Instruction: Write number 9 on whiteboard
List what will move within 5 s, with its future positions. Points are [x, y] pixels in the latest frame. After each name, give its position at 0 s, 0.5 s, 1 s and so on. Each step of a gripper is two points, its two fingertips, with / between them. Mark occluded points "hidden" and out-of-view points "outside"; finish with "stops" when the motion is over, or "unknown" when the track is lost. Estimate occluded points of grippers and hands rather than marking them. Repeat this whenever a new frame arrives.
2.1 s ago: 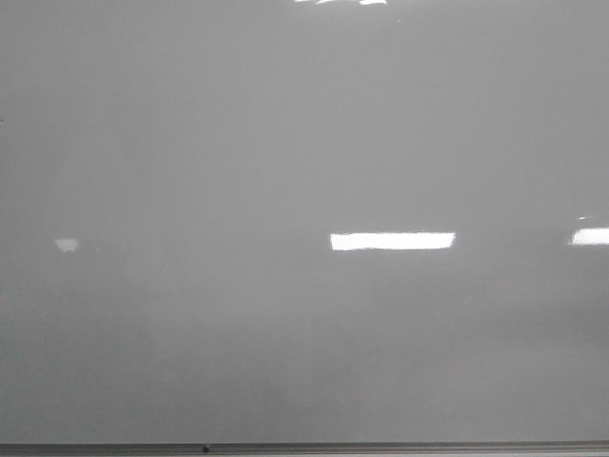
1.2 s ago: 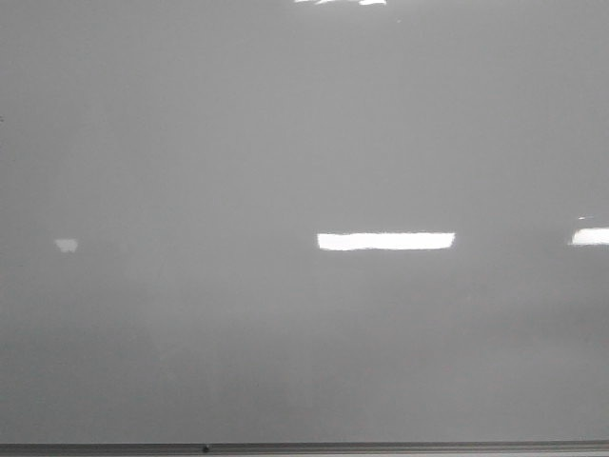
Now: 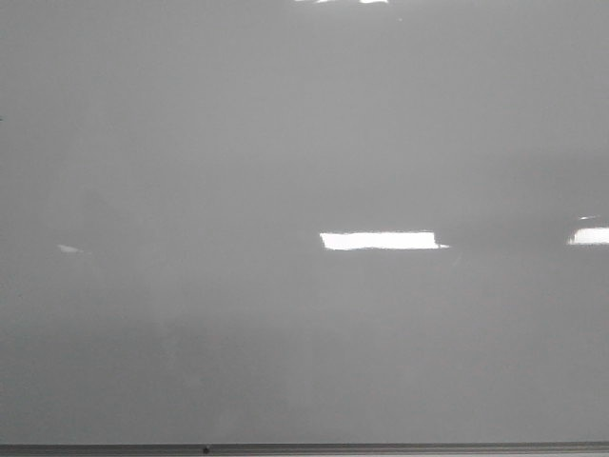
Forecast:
whiteboard marker with red attachment: hidden hidden hidden hidden hidden hidden hidden [167, 80] [179, 82] [180, 82] [247, 83]
left gripper: outside outside outside outside outside outside outside [160, 139]/[164, 154] [173, 147]/[177, 162] [175, 147]/[178, 162] [159, 112]/[167, 105]

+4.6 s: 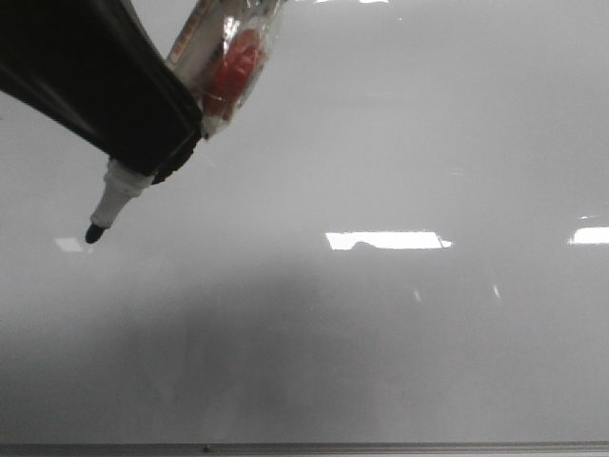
whiteboard marker with red attachment: [180, 82] [260, 83] [304, 79] [289, 65] [292, 78] [317, 110] [329, 96] [285, 124] [209, 111] [135, 54] [104, 31]
left gripper: [175, 147]/[178, 162] [156, 106]/[164, 94] [145, 80]/[156, 51] outside outside outside outside outside [88, 99]/[110, 110] [95, 91]/[111, 113] [100, 84]/[110, 114]
right gripper: outside outside [340, 4]/[362, 9] [314, 13]/[331, 20] [307, 38]/[323, 48] [330, 65]/[345, 77] [343, 49]/[358, 61] [292, 73]/[312, 88] outside outside outside

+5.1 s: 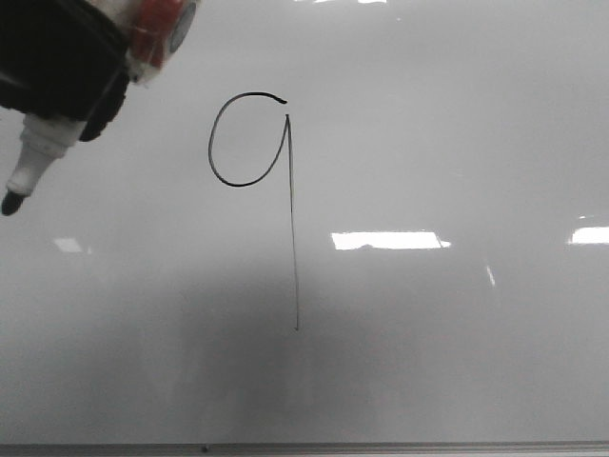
whiteboard marker with red attachment: [103, 29] [36, 128] hidden hidden hidden hidden hidden hidden hidden hidden hidden
left gripper: [99, 84]/[108, 114] [22, 170]/[19, 180] outside outside outside outside outside outside outside outside outside

